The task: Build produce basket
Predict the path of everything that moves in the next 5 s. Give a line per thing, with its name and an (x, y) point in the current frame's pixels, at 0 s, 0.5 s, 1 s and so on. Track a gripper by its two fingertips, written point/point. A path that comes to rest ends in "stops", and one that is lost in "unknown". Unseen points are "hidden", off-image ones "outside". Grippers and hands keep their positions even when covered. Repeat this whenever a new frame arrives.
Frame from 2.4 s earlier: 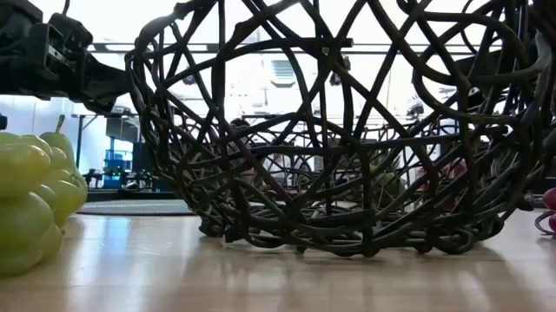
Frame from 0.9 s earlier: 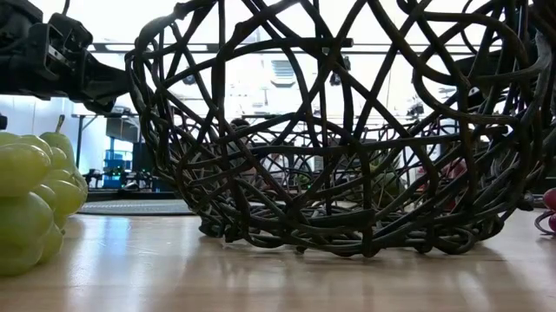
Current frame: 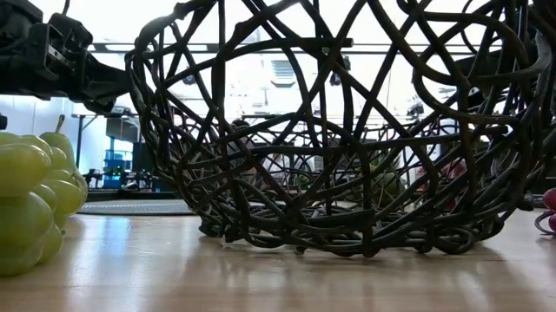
black wire basket: (347, 117) (347, 117) (347, 117) (347, 117) (347, 117) (294, 131) (241, 145) (188, 159) (189, 163) stops
robot's left gripper: (143, 89)/(143, 89) (130, 6)/(130, 6) (182, 51)/(182, 51) (250, 80)/(255, 69) (258, 152)/(271, 141) (250, 125)/(251, 124) (191, 111)/(191, 110) (164, 145)/(165, 145) (166, 141)/(170, 140) (170, 72)/(175, 66) (85, 26)/(78, 1)
robot's right gripper: (460, 76)/(460, 76) (458, 74)/(458, 74) (442, 81)/(442, 81) (442, 83)/(442, 83) (442, 83)/(442, 83) (442, 83)/(442, 83) (438, 86)/(438, 86) (437, 84)/(437, 84) (437, 82)/(437, 82) (437, 82)/(437, 82) (433, 89)/(433, 89)

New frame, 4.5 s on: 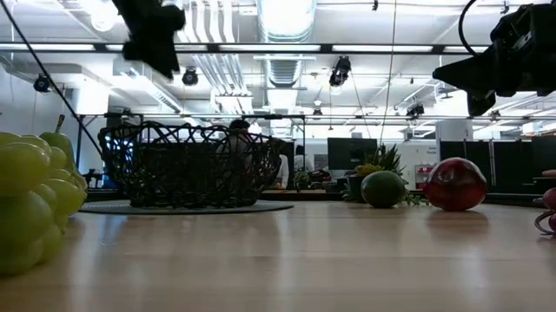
black wire basket: (190, 166) (190, 166) (190, 166) (190, 166) (190, 166) (190, 166) (190, 166) (186, 166) (183, 166) stops
round grey mat: (182, 207) (182, 207) (182, 207) (182, 207) (182, 207) (182, 207) (182, 207) (176, 207) (174, 207) stops
green pear: (55, 174) (55, 174) (55, 174) (55, 174) (53, 158) (164, 74) (205, 144) (204, 172) (202, 173) stops
robot's left gripper: (170, 72)/(175, 66) (85, 26)/(78, 1) (56, 120)/(46, 110) (68, 121)/(62, 114) (52, 113)/(52, 112) (154, 1)/(154, 1) (203, 107)/(203, 106) (211, 146)/(212, 145) (211, 125)/(219, 123) (200, 40)/(204, 30) (39, 19)/(49, 2)
robot's right gripper: (437, 82)/(437, 82) (433, 89)/(433, 89) (431, 91)/(431, 91) (431, 91)/(431, 91) (431, 91)/(431, 91) (431, 91)/(431, 91) (431, 89)/(431, 89) (431, 88)/(431, 88) (431, 87)/(431, 87) (431, 88)/(431, 88) (431, 94)/(431, 94)

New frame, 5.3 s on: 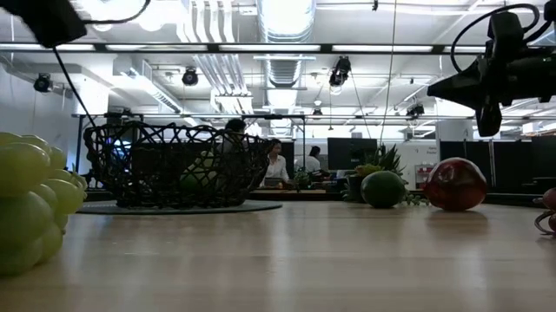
green apple: hidden hidden hidden hidden hidden hidden (178, 51) (189, 132) (172, 173) (157, 175) (154, 175)
robot's left gripper: outside outside outside outside outside outside (193, 21)/(193, 21) (189, 105)/(189, 105) (185, 152)/(185, 152) (175, 142)/(183, 141) (188, 81)/(195, 75)

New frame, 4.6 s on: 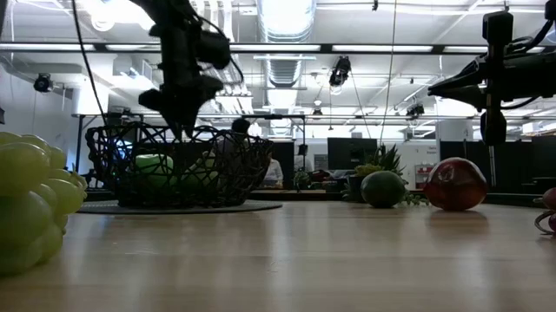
green grape bunch: (26, 203) (26, 203) (26, 203) (26, 203) (30, 197) (33, 192) (36, 186) (108, 149) (180, 111) (200, 113) (186, 142)
robot's left gripper: (177, 132)/(185, 130) (192, 63)/(198, 54) outside outside outside/(20, 183) outside (30, 113)/(33, 112) (196, 15)/(197, 14) (228, 41)/(229, 40) (188, 106)/(189, 106) (167, 129)/(168, 129)

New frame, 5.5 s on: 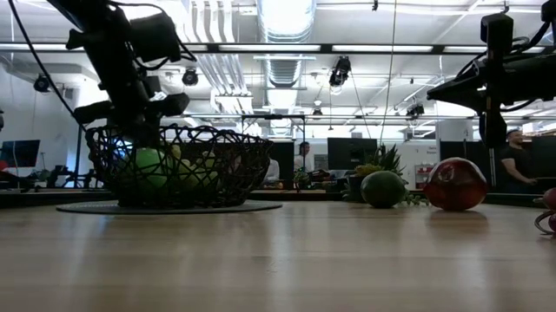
red grape bunch: (552, 211) (552, 211) (552, 211) (552, 211) (552, 211) (535, 202) (450, 156) (279, 39) (198, 84) (208, 133) (227, 163)
robot's left gripper: (150, 143)/(155, 142) (165, 101)/(177, 98) (211, 63)/(222, 54) (235, 75)/(247, 61) (226, 83)/(238, 68) (222, 73)/(230, 56) (197, 18)/outside outside outside outside outside
robot's right gripper: (429, 103)/(429, 103) (428, 97)/(428, 97) (439, 83)/(439, 83) (480, 82)/(480, 83) outside outside (443, 119)/(443, 119) outside (178, 39)/(178, 39) (208, 121)/(208, 121) (221, 134)/(221, 134)

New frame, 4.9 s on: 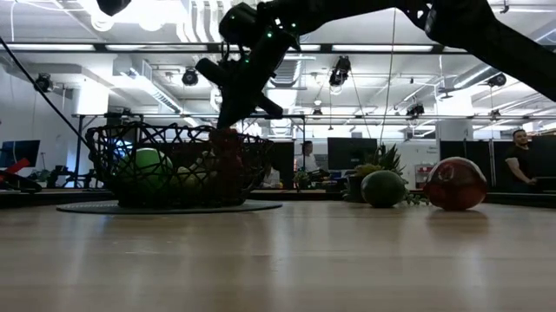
red grape bunch: (227, 161) (228, 166) (228, 170) (228, 174) stops
dark green lime: (383, 189) (383, 189) (383, 189) (383, 189) (385, 189) (389, 189) (393, 189) (352, 148) (294, 101) (232, 107) (202, 122)
robot's left gripper: outside outside outside outside (182, 4)/outside (184, 6)/outside (184, 6)/outside (184, 6)/outside outside outside outside
robot's right gripper: (219, 130)/(219, 130) (225, 141)/(225, 141) (226, 129)/(236, 132) (295, 72)/(301, 74) (364, 82)/(367, 85) (386, 142)/(369, 142) (395, 193)/(370, 187) (381, 190)/(368, 184) (268, 72)/(279, 85) (205, 62)/(220, 83) (188, 131)/(209, 146)

